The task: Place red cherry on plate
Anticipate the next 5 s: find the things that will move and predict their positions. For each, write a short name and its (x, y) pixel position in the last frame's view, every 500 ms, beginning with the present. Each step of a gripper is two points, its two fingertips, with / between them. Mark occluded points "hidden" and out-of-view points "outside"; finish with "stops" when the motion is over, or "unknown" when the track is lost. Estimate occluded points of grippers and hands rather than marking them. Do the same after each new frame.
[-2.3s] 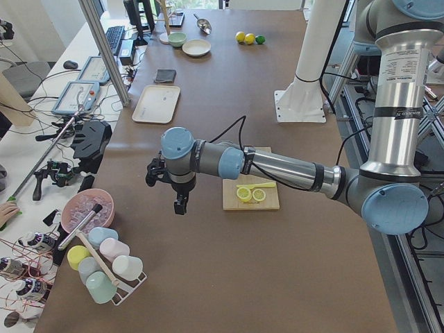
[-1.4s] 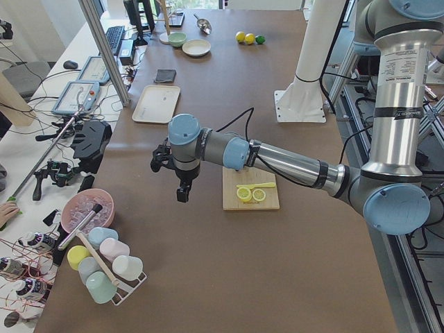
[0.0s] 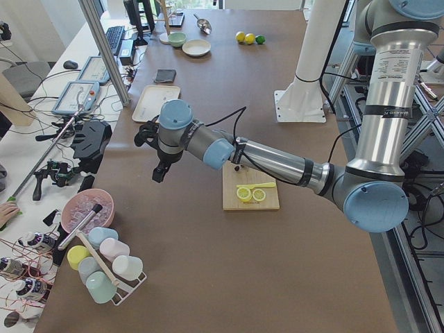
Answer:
cream round plate: (196, 47) (196, 47) (196, 47) (196, 47) (196, 47) (200, 48) (201, 53) (199, 62) (196, 72) (199, 82) (205, 92)
robot's right gripper: (214, 9)/(213, 3) (207, 28)/(208, 23) (204, 39)/(205, 35) (203, 43)/(205, 39) (204, 44)/(205, 41) (204, 46)/(205, 43) (202, 44)/(203, 44) (201, 46)/(201, 46) (202, 64)/(202, 64) (208, 83)/(209, 83) (217, 93)/(217, 93)

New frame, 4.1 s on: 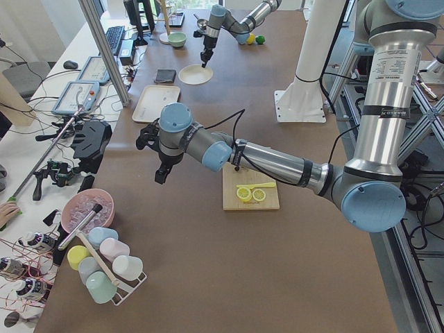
cream round plate: (196, 74) (201, 85) (206, 95) (210, 103) stops
robot's left gripper: (163, 181)/(175, 162) (163, 181)/(175, 161) (163, 180)/(175, 161) (166, 176)/(176, 156) (195, 166)/(201, 146) (221, 161)/(225, 143) (234, 166)/(237, 149) (234, 172)/(237, 159) (232, 172)/(235, 160) (233, 170)/(235, 165) (234, 169)/(235, 166)
robot's right gripper: (203, 70)/(203, 70) (211, 87)/(211, 87) (217, 95)/(218, 94) (209, 86)/(213, 82) (196, 50)/(200, 45) (199, 21)/(201, 16) (206, 9)/(207, 3) stops

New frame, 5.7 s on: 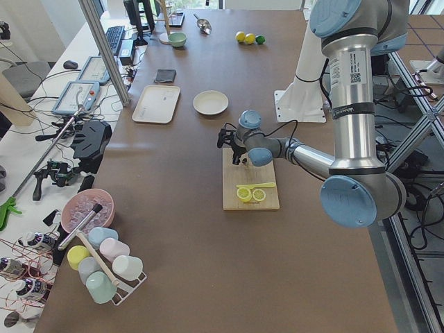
pair of dark red cherries: (241, 162) (230, 137) (219, 112) (208, 104) (201, 107) (201, 107) (202, 107) hidden hidden hidden (202, 107)
robot's left gripper: (234, 163)/(234, 162) (229, 146)/(229, 145) (214, 112)/(215, 111) (202, 103)/(202, 102) (198, 104)/(199, 96) (196, 103)/(198, 90) (176, 114)/(181, 101) (153, 160)/(165, 143) (156, 212)/(171, 190) (173, 246)/(185, 221) (179, 242)/(188, 217)
robot's right gripper: (207, 8)/(208, 3) (207, 8)/(208, 3) (210, 7)/(211, 2) (212, 6)/(213, 1) (214, 7)/(215, 1) (218, 8)/(219, 2) (223, 11)/(225, 5) stops

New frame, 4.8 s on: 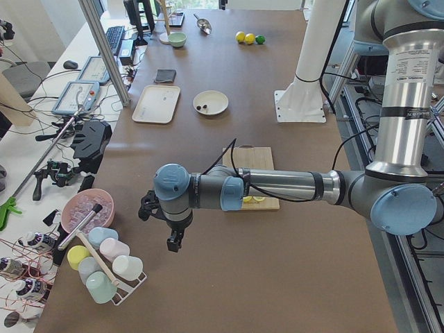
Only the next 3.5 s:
robot's left gripper: (178, 246)/(187, 221) (184, 243)/(192, 217) (187, 245)/(195, 219) (187, 244)/(195, 219) (187, 244)/(195, 218) (189, 243)/(196, 217) stops

